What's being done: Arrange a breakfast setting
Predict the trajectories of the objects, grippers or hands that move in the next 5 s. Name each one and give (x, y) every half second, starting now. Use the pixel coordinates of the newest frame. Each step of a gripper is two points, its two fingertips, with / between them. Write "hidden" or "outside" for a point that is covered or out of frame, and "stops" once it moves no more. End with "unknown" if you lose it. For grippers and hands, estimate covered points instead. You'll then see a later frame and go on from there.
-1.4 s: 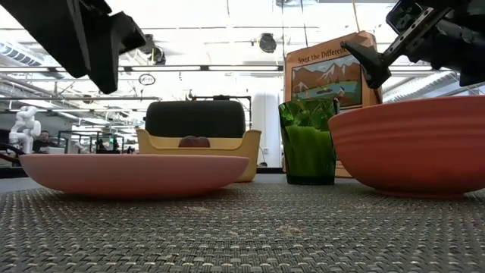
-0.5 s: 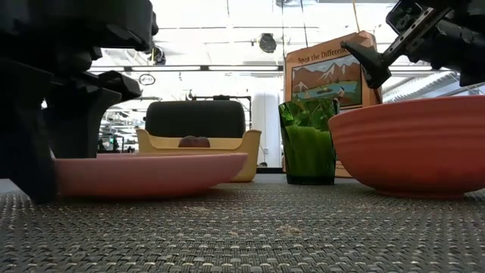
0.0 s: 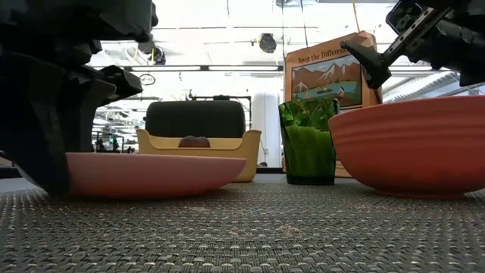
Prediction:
pink plate: (132, 176) (123, 179) (115, 183) (106, 187) stops
robot's left gripper: (73, 190)/(62, 192) outside outside outside outside (195, 21)/outside (234, 78)/(235, 66) (225, 104)/(225, 95) (225, 113)/(231, 108) (200, 129)/(217, 125) (195, 134)/(213, 131)
robot's right gripper: outside/(342, 39) outside/(342, 39) outside/(342, 39) outside/(342, 39) outside/(342, 39) outside/(342, 40) outside/(342, 40) outside/(342, 40) outside/(342, 40) outside/(341, 49) outside/(341, 50)

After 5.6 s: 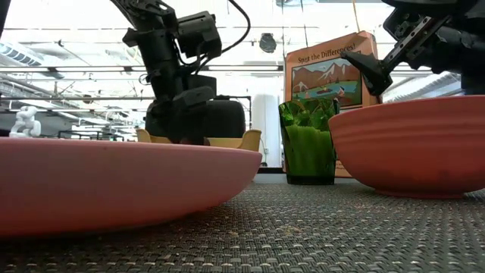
dark red apple: (195, 150) (196, 150) (196, 150) (196, 146) (196, 135) (190, 99) (181, 74) (165, 122) (167, 147) stops
robot's left gripper: (185, 152)/(201, 151) (186, 152)/(200, 151) (187, 152)/(199, 151) (188, 151)/(199, 150) (190, 138)/(201, 136) (190, 87)/(201, 73) (171, 78)/(179, 56) (158, 126)/(166, 116) (159, 150)/(169, 147) (159, 150)/(169, 148) (156, 153)/(169, 149)

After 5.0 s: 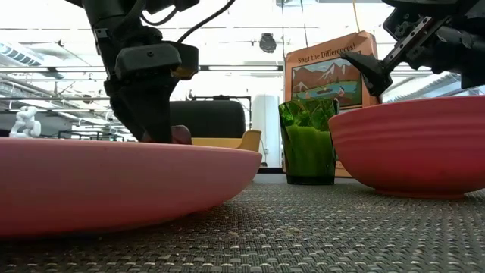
robot's left gripper: (156, 153)/(169, 149) (154, 153)/(169, 148) (158, 124)/(172, 107) (163, 118)/(179, 98) stops
robot's right gripper: outside/(341, 50) outside/(341, 50) outside/(352, 40) outside outside outside outside stops

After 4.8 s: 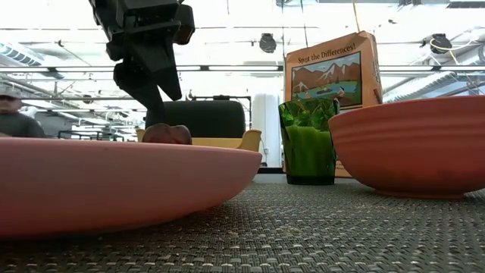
gold spoon: hidden hidden hidden hidden hidden hidden hidden (449, 38) (381, 34) (323, 25) (292, 10)
robot's left gripper: (166, 118)/(180, 99) (166, 118)/(180, 99) (166, 118)/(180, 99) (166, 118)/(180, 99) (166, 118)/(180, 99) (179, 111)/(193, 88) (182, 110)/(197, 86) stops

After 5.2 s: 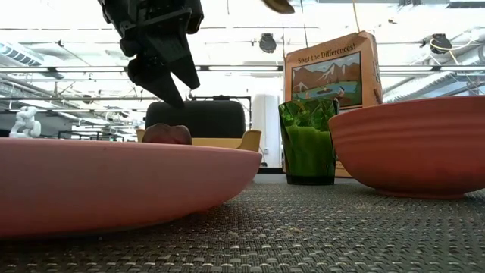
gold spoon: (282, 4) (293, 19) (331, 28) (363, 50) (382, 98) (380, 146) (386, 162) (390, 164) (384, 160) (383, 157) (380, 203)
robot's right gripper: outside outside outside outside (391, 44)/(395, 50) (394, 97)/(400, 104) (396, 117)/(403, 123) (390, 122)/(398, 128) (388, 111)/(396, 118) (381, 102)/(397, 116) (366, 93)/(398, 122)

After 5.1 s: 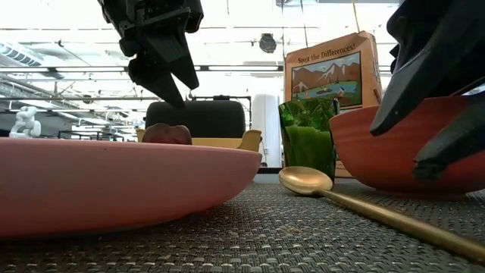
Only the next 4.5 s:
robot's left gripper: (184, 108)/(197, 87) (188, 105)/(201, 85) (195, 97)/(204, 73) (183, 39)/outside outside (116, 25)/outside (121, 45)/(111, 23) (122, 67)/(132, 52) (129, 101)/(134, 86) (129, 104)/(114, 85)
robot's right gripper: (366, 93)/(398, 122) (365, 82)/(391, 109) outside outside outside outside outside outside outside (388, 19)/(386, 25)

